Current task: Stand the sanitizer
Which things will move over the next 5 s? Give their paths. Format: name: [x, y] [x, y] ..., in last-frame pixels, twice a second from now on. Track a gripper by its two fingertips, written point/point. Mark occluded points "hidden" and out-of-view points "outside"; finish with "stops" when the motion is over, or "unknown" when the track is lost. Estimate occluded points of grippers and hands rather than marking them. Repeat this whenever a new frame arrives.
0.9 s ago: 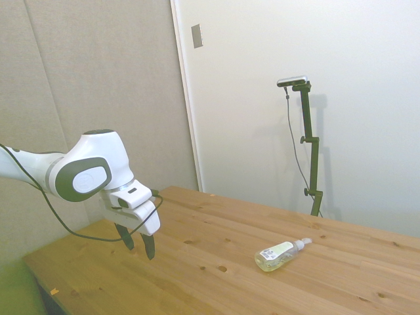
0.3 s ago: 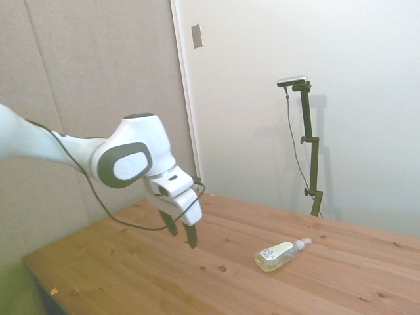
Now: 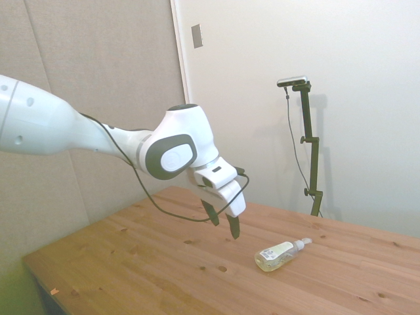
clear sanitizer pump bottle: [280, 255] [280, 255] [280, 255] [280, 255] [280, 255] [276, 248] [271, 236] [266, 225] [264, 217] [266, 213] [267, 209]
gripper: [231, 236]/[214, 224] [271, 224]/[254, 213] [301, 237]/[284, 226] [303, 246]/[286, 235] [304, 250]/[288, 238] [300, 248]/[292, 242] [299, 235]/[296, 233] [284, 202]/[281, 201] [270, 204]/[267, 202] [266, 192]/[264, 191] [270, 189]/[268, 188]

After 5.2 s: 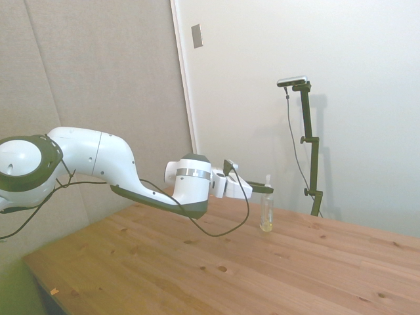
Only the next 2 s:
gripper: [270, 189]/[269, 188] [269, 193]/[267, 192] [267, 199]/[263, 196] [268, 202]/[262, 197] [257, 204]/[246, 196]

